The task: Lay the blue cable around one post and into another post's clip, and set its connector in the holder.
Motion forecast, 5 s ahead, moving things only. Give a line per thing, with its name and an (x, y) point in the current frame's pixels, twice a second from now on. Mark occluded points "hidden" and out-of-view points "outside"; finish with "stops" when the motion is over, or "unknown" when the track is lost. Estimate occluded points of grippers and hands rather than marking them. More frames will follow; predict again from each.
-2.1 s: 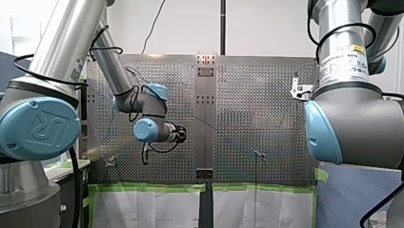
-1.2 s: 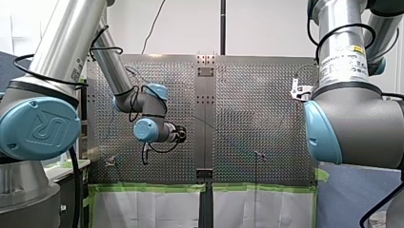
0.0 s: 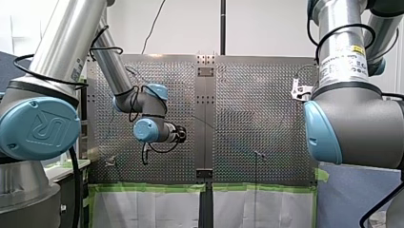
robot's left gripper: (184, 135) (184, 135) (184, 135) (184, 135) (184, 134) (184, 134) (184, 130) (179, 127) (172, 129) (166, 129) (167, 129)
robot's right gripper: (302, 96) (304, 96) (309, 97) (318, 101) (316, 93) (296, 103) (276, 105) (260, 113) (241, 115) (237, 116) (233, 122)

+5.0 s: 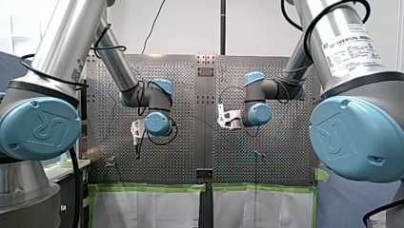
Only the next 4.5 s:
robot's right gripper: (233, 122) (227, 129) stops

